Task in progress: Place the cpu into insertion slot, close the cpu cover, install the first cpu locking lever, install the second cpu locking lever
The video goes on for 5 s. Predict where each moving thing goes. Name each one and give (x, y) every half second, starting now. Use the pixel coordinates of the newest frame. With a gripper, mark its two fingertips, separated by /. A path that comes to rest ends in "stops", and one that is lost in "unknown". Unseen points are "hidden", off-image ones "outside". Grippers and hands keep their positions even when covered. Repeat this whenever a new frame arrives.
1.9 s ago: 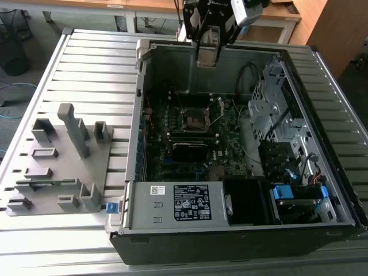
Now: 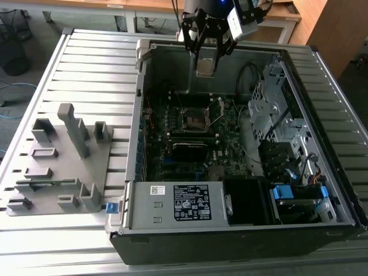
silver square CPU: (205, 68) (205, 70) (205, 71) (204, 72) (204, 73) (204, 74) stops
black two-finger gripper: (195, 69)/(215, 71) (195, 71)/(215, 73) (194, 72)/(214, 74) (194, 74)/(214, 75) (194, 74)/(214, 76) (194, 75)/(213, 77) stops

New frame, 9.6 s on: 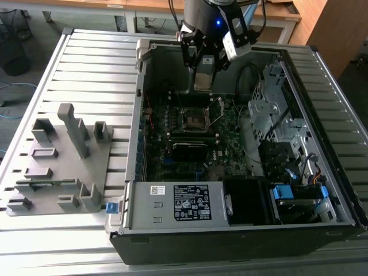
silver square CPU: (203, 82) (202, 84) (202, 86) (202, 89) (202, 90) (202, 91) (202, 91) (201, 92) (201, 93) (201, 95) (200, 96)
black two-finger gripper: (193, 82)/(212, 85) (193, 84)/(212, 86) (193, 87)/(212, 89) (193, 89)/(211, 91) (193, 91)/(211, 93) (193, 91)/(211, 93) (193, 91)/(211, 93) (192, 92)/(211, 94) (192, 94)/(210, 95) (192, 95)/(210, 97) (191, 97)/(209, 99)

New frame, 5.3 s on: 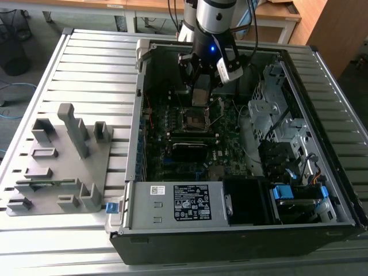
silver square CPU: (200, 97) (200, 97) (200, 98) (200, 99) (199, 101) (198, 103) (197, 105) stops
black two-finger gripper: (191, 98)/(209, 99) (191, 98)/(209, 100) (191, 98)/(209, 100) (191, 99)/(208, 101) (190, 101)/(207, 103) (190, 103)/(207, 105) (189, 105)/(206, 106) stops

